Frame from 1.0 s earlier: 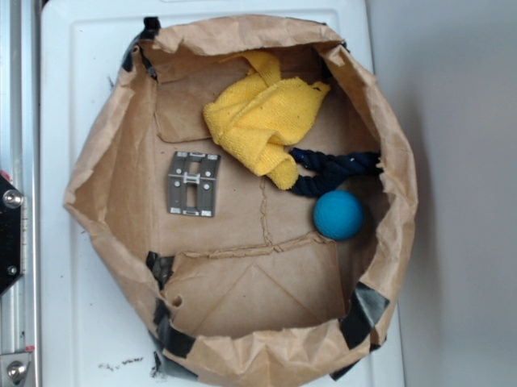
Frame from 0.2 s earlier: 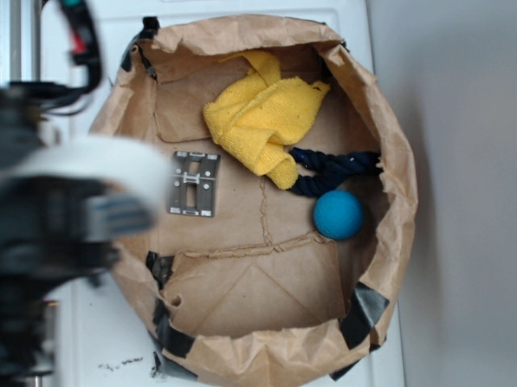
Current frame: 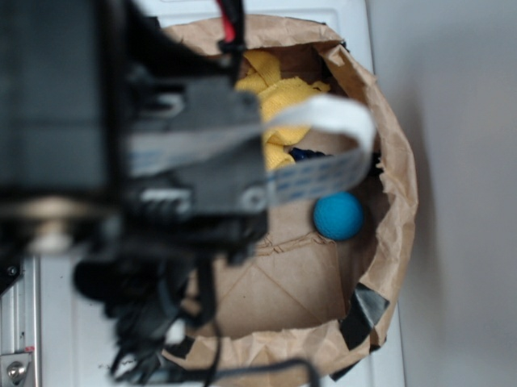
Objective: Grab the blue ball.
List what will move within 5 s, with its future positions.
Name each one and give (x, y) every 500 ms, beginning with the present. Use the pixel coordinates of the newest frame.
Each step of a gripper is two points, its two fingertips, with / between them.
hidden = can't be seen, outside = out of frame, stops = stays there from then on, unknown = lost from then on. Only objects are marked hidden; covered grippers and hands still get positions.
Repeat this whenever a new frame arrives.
black robot gripper: (152, 305)/(155, 177) (251, 269)/(255, 152) (316, 248)/(319, 143) (326, 237)/(326, 146) (327, 234)/(327, 147) (280, 269)/(290, 159) (274, 281)/(289, 171) (308, 270)/(326, 176) (323, 258)/(343, 173) (330, 245)/(346, 185) (334, 238)/(348, 192)

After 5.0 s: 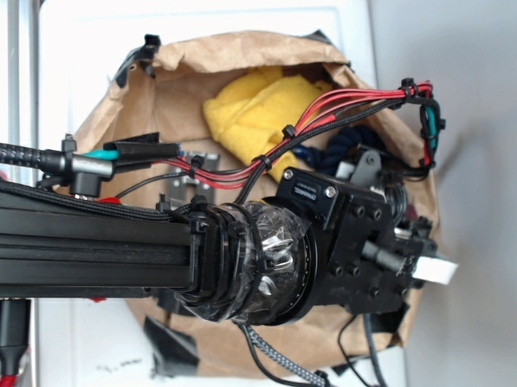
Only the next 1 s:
black robot gripper: (334, 238)/(348, 192) (317, 236)/(329, 188) (249, 185)/(244, 135)

